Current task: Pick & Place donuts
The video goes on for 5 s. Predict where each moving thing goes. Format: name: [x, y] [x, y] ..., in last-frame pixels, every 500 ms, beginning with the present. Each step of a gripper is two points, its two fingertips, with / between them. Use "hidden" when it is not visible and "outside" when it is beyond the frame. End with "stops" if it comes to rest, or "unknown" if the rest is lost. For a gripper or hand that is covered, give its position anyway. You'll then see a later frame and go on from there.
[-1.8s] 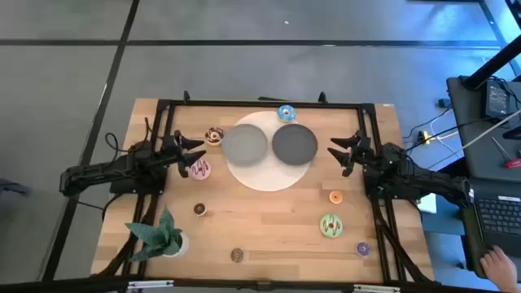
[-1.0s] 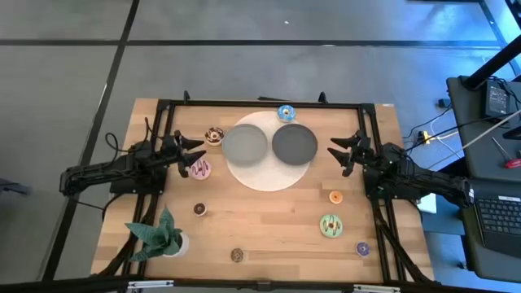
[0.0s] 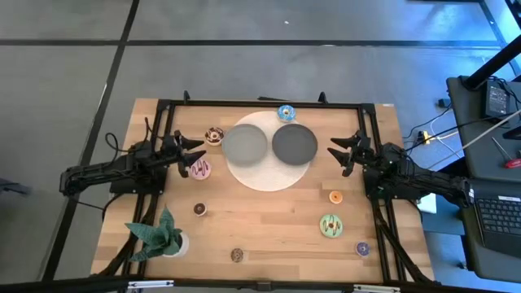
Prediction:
blue frosted donut: [286, 113] [286, 113] [286, 113] [286, 113] [286, 113] [286, 113] [286, 113] [286, 113] [286, 109] [291, 124] [295, 133]
robot's right gripper: [327, 148]/[330, 140] [327, 148]/[330, 140] [328, 149]/[328, 144] [336, 128]/[337, 123] [306, 102]/[314, 99] [289, 103]/[296, 100] [289, 113]/[296, 109] [290, 114]/[295, 112] [292, 110]/[293, 110] [299, 124]/[300, 123] [298, 130]/[299, 128]

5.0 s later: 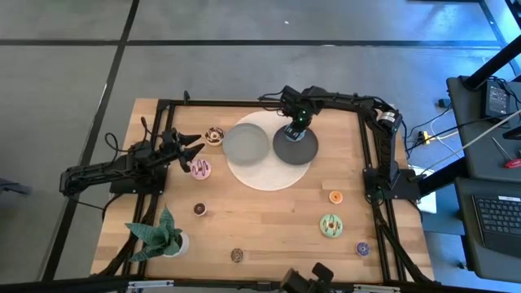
chocolate donut with white drizzle: [214, 136] [214, 136] [214, 136] [214, 136] [214, 136] [214, 136] [214, 136] [214, 136] [216, 130] [224, 119] [236, 108]
robot's left gripper: [202, 136]/[205, 144] [202, 136]/[205, 144] [202, 137]/[205, 144] [200, 134]/[203, 139] [199, 127]/[206, 131] [205, 129]/[214, 131] [203, 137]/[212, 138] [206, 136]/[211, 136] [207, 134]/[209, 135] [229, 97]/[231, 98] [241, 89]/[242, 90]
robot's right gripper: [298, 130]/[299, 128] [297, 131]/[300, 127] [301, 122]/[308, 114] [307, 118]/[314, 110] [308, 116]/[316, 110] [306, 117]/[314, 111] [305, 119]/[312, 113] [305, 118]/[312, 112] [305, 118]/[312, 112] [296, 108]/[302, 101] [280, 116]/[285, 104]

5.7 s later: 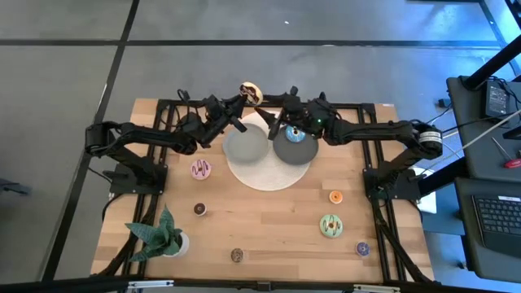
chocolate donut with white drizzle: [252, 94] [252, 94] [254, 94] [264, 90] [294, 133] [292, 151] [295, 153] stops
robot's left gripper: [246, 93]/[247, 94] [246, 93]/[248, 95] [246, 94]/[250, 99] [226, 92]/[238, 99] [223, 96]/[236, 104] [228, 100]/[240, 107] [232, 104]/[243, 112] [232, 104]/[243, 112] [232, 104]/[243, 112] [233, 106]/[243, 114] [230, 116]/[240, 124]
robot's right gripper: [255, 107]/[261, 96] [255, 102]/[258, 97] [256, 100]/[257, 99] [268, 97]/[269, 96] [298, 138]/[298, 137] [295, 151]/[296, 150] [298, 153]/[298, 152] [298, 154]/[299, 152] [303, 148]/[306, 142] [306, 136]/[312, 130] [313, 144]/[319, 137]

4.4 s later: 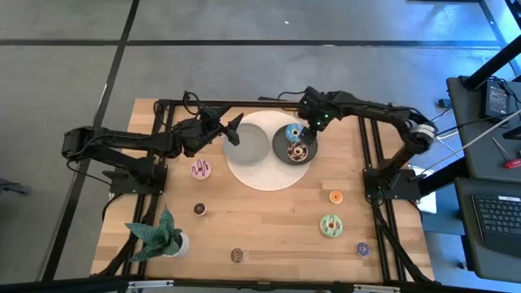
pink frosted donut: [200, 169] [200, 169] [201, 169] [201, 169] [202, 169] [218, 146] [235, 124] [245, 110] stops
robot's left gripper: [233, 105]/[243, 113] [233, 112]/[243, 120] [199, 142]/[210, 146] [187, 163]/[199, 167] [194, 168]/[203, 170] [219, 154]/[222, 155] [244, 111]/[246, 112] [244, 105]/[246, 106] [245, 105]/[247, 106] [245, 105]/[247, 106] [240, 108]/[246, 112]
robot's right gripper: [305, 137]/[310, 130] [312, 144]/[318, 138] [307, 139]/[313, 133] [304, 137]/[310, 130] [304, 137]/[310, 130] [303, 131]/[309, 124] [282, 124]/[287, 115] [255, 122]/[260, 112] [248, 120]/[252, 113] [251, 115]/[251, 114] [257, 110]/[257, 110]

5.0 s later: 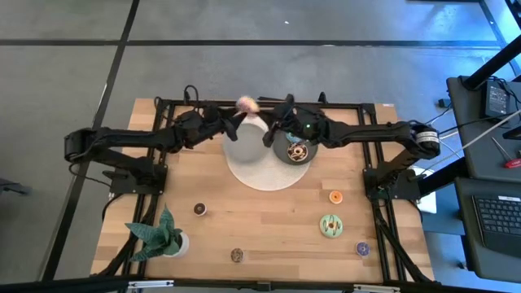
pink frosted donut: [247, 107] [286, 107] [305, 122] [304, 137] [303, 139] [303, 141] stops
robot's left gripper: [240, 108]/[246, 112] [224, 115]/[229, 120] [225, 116]/[231, 121] [226, 117]/[231, 121] [226, 116]/[231, 121] [226, 116]/[231, 121] [226, 116]/[231, 121] [226, 116]/[231, 121] [226, 116]/[231, 121] [217, 149]/[222, 156] [200, 185]/[204, 193]
robot's right gripper: [257, 110]/[257, 110] [304, 103]/[304, 103] [312, 130]/[312, 130] [311, 140]/[311, 140] [310, 140]/[310, 140] [310, 143]/[310, 143] [309, 144]/[311, 144] [311, 147]/[314, 147] [311, 146]/[314, 145] [307, 115]/[310, 112] [307, 108]/[311, 104]

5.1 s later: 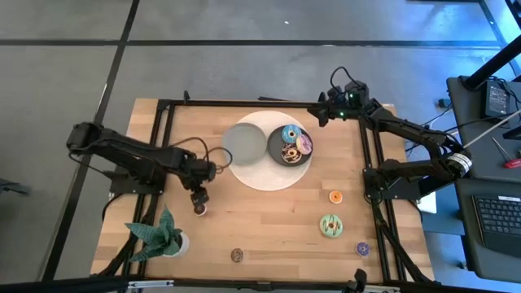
small dark brown donut: [200, 209] [200, 209] [202, 207] [207, 196] [237, 147] [234, 131] [239, 137] [243, 141] [243, 140] [243, 136] [243, 133]
robot's left gripper: [199, 189]/[203, 198] [194, 199]/[197, 208] [197, 203]/[200, 209] [207, 195]/[209, 197] [235, 143]/[237, 146] [232, 128]/[233, 130] [238, 131]/[239, 133] [241, 134]/[242, 135] [240, 134]/[243, 137] [237, 132]/[242, 136] [244, 131]/[246, 138]

